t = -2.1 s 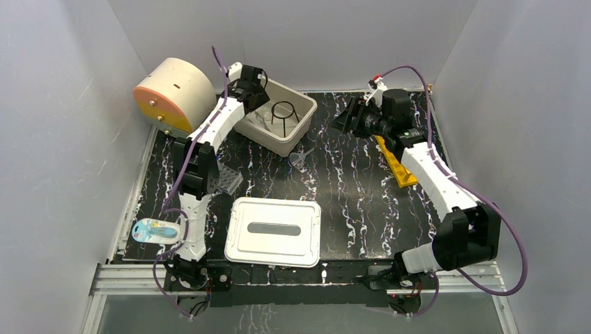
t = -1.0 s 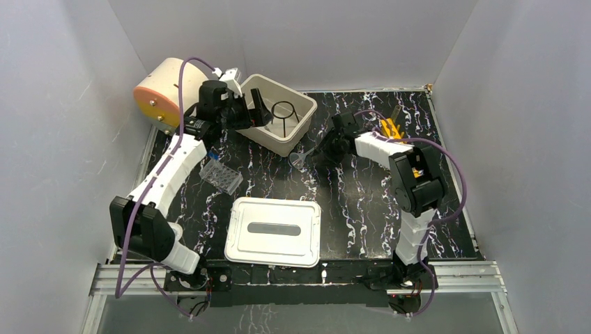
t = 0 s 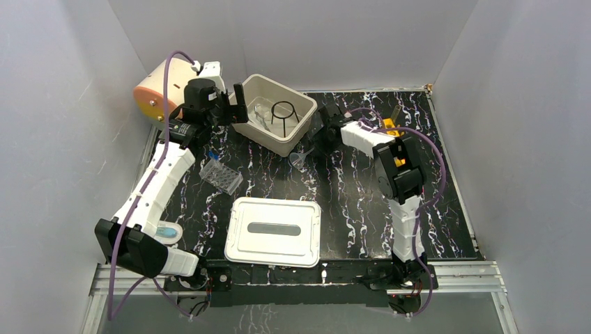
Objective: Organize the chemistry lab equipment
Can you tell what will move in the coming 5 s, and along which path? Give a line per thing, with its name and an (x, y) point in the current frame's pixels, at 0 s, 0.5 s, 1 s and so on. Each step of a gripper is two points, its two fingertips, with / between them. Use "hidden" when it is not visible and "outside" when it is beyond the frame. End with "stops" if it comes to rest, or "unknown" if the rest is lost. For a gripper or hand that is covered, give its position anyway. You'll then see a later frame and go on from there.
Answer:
clear plastic funnel: (300, 158) (301, 160) (301, 157) (299, 145) (297, 132) (296, 129) (295, 130) (279, 125) (258, 118) (260, 120) (262, 121)
robot's left gripper: (216, 110)/(246, 108) (218, 110)/(248, 109) (223, 111)/(252, 110) (262, 114)/(285, 115) (289, 120)/(298, 117) (292, 121)/(296, 118) (294, 120)/(296, 118) (280, 112)/(282, 112) (258, 95)/(261, 95) (254, 109)/(257, 109) (263, 115)/(265, 114)
robot's right gripper: (310, 148)/(317, 155) (309, 151)/(310, 152) (314, 150)/(314, 150) (305, 111)/(305, 111) (293, 111)/(293, 111) (289, 109)/(289, 109) (288, 109)/(290, 109) (311, 96)/(319, 99) (317, 108)/(326, 110) (319, 116)/(329, 119) (321, 115)/(331, 118)

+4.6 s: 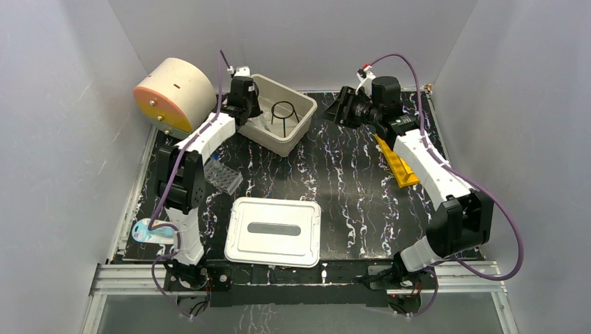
white rectangular bin lid: (273, 232) (273, 232) (273, 232) (273, 232) (273, 232) (273, 232) (272, 229) (265, 218) (281, 223) stops
robot's left gripper: (255, 109)/(257, 108) (264, 118)/(266, 117) (259, 115)/(265, 112) (245, 115)/(263, 108) (221, 160)/(248, 151) (219, 179)/(245, 170) (218, 174)/(244, 164) (220, 170)/(246, 159) (225, 167)/(250, 156) (224, 164)/(249, 154) (221, 161)/(247, 149)
robot's right gripper: (320, 116)/(330, 118) (321, 115)/(331, 118) (322, 118)/(333, 121) (321, 130)/(335, 134) (305, 168)/(321, 165) (302, 203)/(311, 196) (302, 206)/(308, 199) (305, 203)/(307, 200) (317, 210)/(320, 204) (302, 201)/(305, 196) (311, 199)/(312, 197)

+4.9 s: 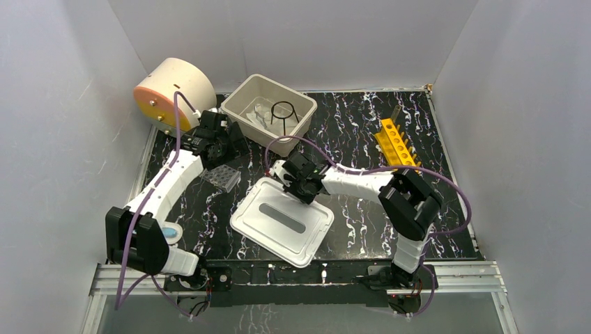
white rectangular bin lid: (282, 221) (291, 206) (300, 181) (306, 157) (304, 145) (300, 139) (287, 111) (269, 89) (266, 88) (269, 95) (267, 100)
robot's left gripper: (221, 163)/(247, 151) (225, 152)/(249, 139) (239, 139)/(260, 128) (256, 144)/(274, 138) (275, 151)/(281, 147) (280, 147)/(281, 145) (272, 114)/(274, 112) (260, 95)/(261, 91) (261, 95)/(261, 92) (261, 105)/(261, 102) (258, 111)/(258, 107)
robot's right gripper: (304, 199)/(305, 197) (317, 184)/(318, 182) (332, 167)/(334, 165) (343, 150)/(345, 149) (336, 144)/(337, 144) (330, 140)/(334, 139) (329, 114)/(343, 118) (323, 107)/(335, 118) (323, 109)/(334, 119) (321, 112)/(333, 121) (318, 119)/(332, 126)

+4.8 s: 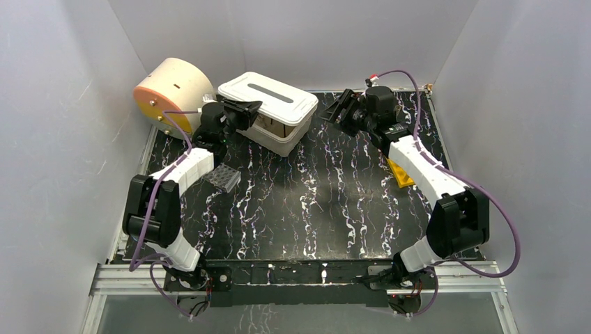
white rectangular bin lid: (268, 98) (267, 104) (267, 108) (267, 112) (267, 113) (267, 112) (269, 108) stops
robot's left gripper: (260, 106)/(260, 102) (257, 118)/(258, 110) (249, 133)/(253, 116) (238, 134)/(250, 113) (236, 137)/(246, 122) (242, 133)/(244, 129) (244, 127)/(247, 124) (244, 125)/(248, 121) (240, 122)/(245, 117) (234, 113)/(247, 104) (238, 116)/(251, 109)
robot's right gripper: (320, 115)/(333, 123) (317, 119)/(331, 126) (314, 112)/(329, 118) (308, 118)/(322, 123) (305, 119)/(319, 124) (306, 118)/(318, 122) (309, 112)/(318, 115) (310, 111)/(320, 114) (307, 111)/(318, 115) stops

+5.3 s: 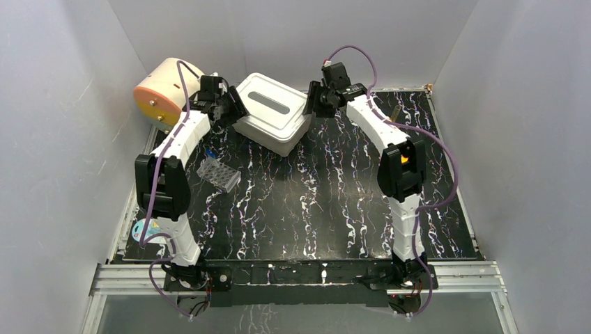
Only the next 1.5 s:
robot's left gripper: (236, 121)/(249, 114) (230, 118)/(247, 110) (222, 118)/(247, 110) (191, 144)/(220, 135)
robot's right gripper: (304, 113)/(316, 116) (304, 111)/(318, 114) (329, 128)/(353, 130) (375, 132)/(406, 135)

